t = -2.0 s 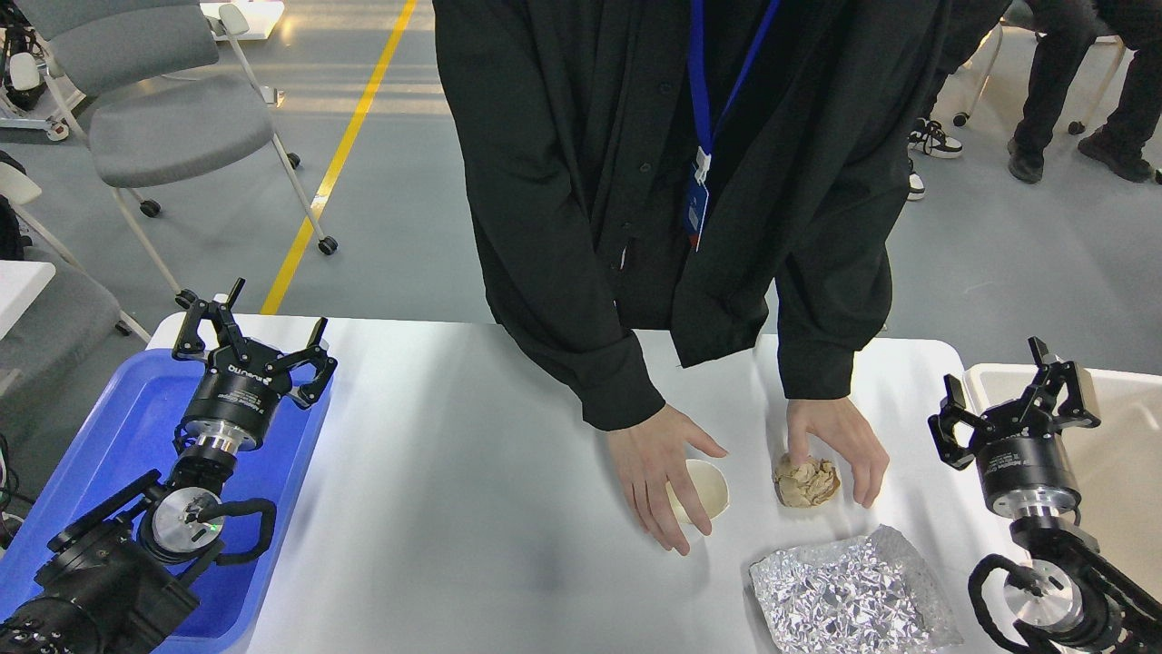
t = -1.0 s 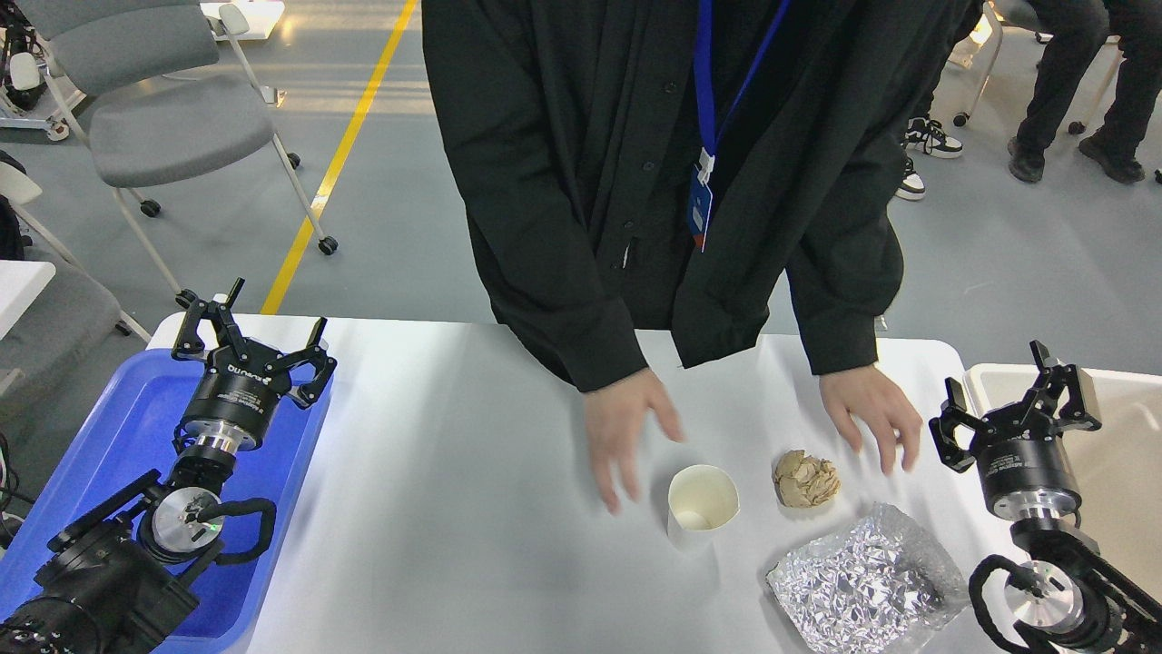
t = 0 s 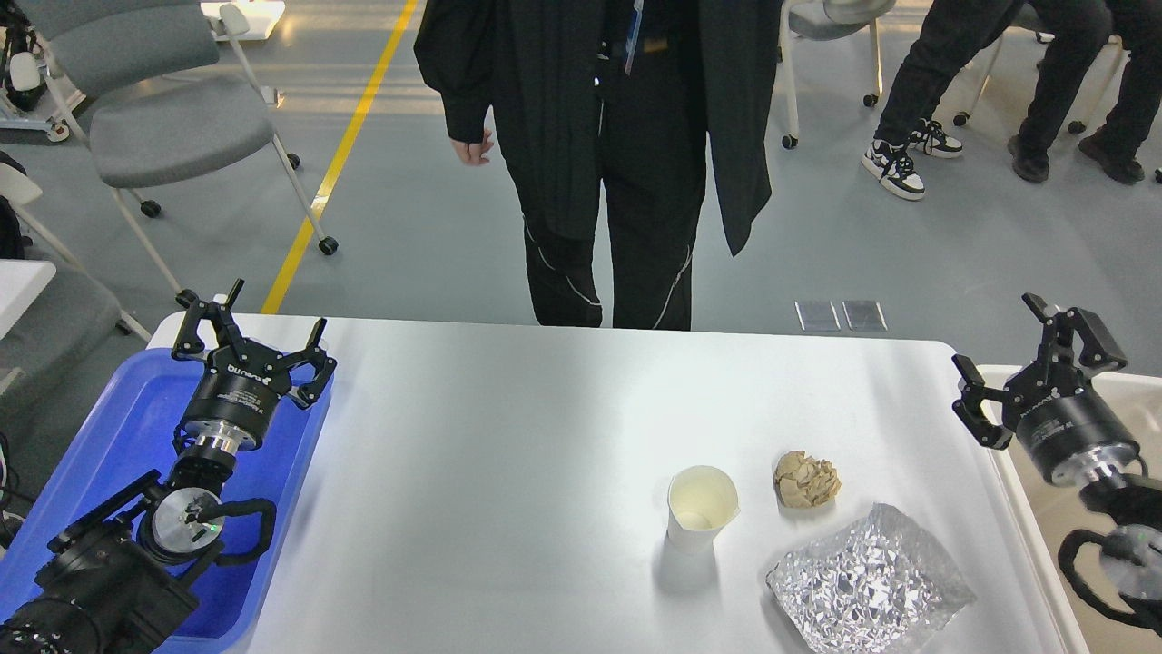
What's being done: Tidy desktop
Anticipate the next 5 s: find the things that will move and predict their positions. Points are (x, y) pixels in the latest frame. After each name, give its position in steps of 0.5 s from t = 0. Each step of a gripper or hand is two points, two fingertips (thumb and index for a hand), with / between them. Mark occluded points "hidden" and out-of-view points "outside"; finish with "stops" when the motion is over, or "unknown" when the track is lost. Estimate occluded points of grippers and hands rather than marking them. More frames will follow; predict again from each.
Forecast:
white paper cup: (701, 505) (701, 505) (701, 505) (701, 505) (701, 505) (701, 505) (707, 504) (719, 485) (769, 399) (846, 283) (893, 257)
hand on the left: (490, 142)/(483, 163) outside outside outside outside outside outside outside outside (116, 103)/(110, 116) (159, 169)/(147, 183)
hand on the right: outside (741, 78)/(737, 91) (723, 63)/(725, 72) (663, 53)/(661, 62) (556, 42)/(551, 49) (448, 72)/(441, 81) (422, 92)/(423, 102) (386, 78)/(393, 90) (329, 41)/(336, 52) outside outside
robot's right gripper: (1035, 287)/(973, 344) (956, 267)/(932, 338) (866, 299)/(888, 360) (767, 383)/(820, 407) (685, 452)/(743, 441) (688, 486)/(739, 469) (721, 470)/(721, 470) (721, 463)/(721, 463) (781, 366)/(781, 366) (865, 244)/(865, 244) (909, 219)/(909, 219)

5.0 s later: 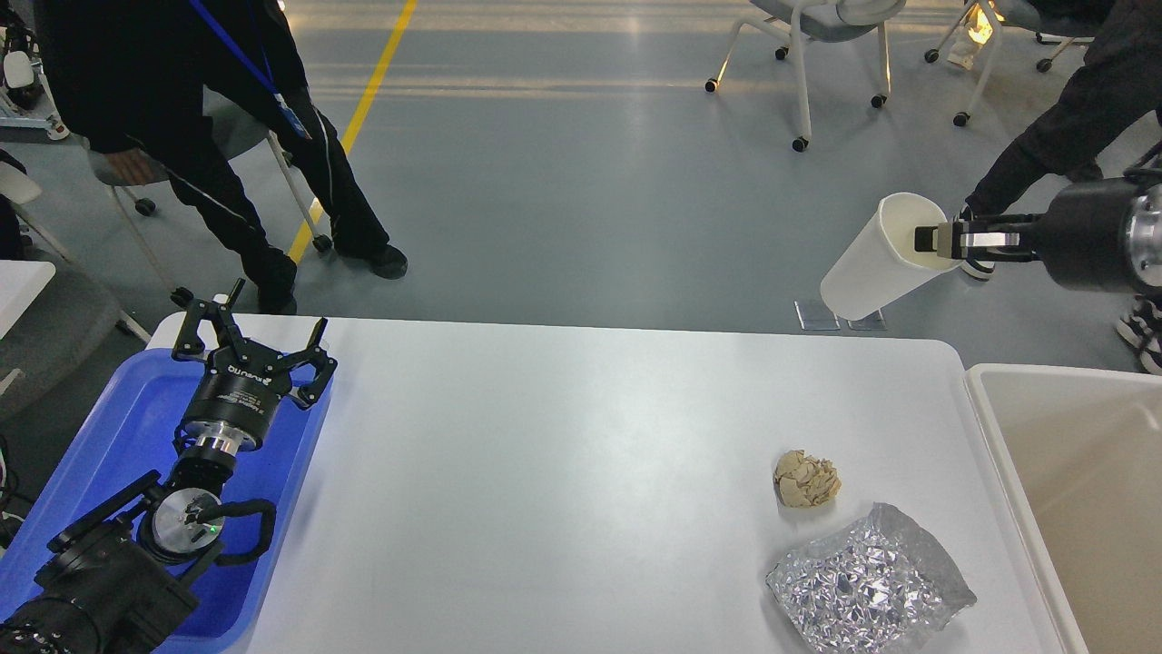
white paper cup: (886, 256) (990, 274) (1093, 303) (1153, 368) (1153, 418) (1155, 477) (1158, 514) hidden hidden hidden hidden
hand on the left: (160, 169)/(147, 184) (149, 169)/(138, 182) (140, 155)/(126, 169) (138, 153)/(123, 169) (157, 170)/(146, 187) (172, 191)/(161, 207) (179, 207)/(172, 224) stops
hand on the right: outside outside outside outside (249, 27)/(254, 40) (259, 41)/(266, 56) (254, 52)/(260, 71) (233, 67)/(235, 86) (211, 75)/(209, 96) stops
robot's right gripper: (905, 218)/(905, 218) (1019, 244)/(1019, 244) (1145, 289)/(1145, 289) outside outside outside outside outside outside outside outside/(1100, 448)

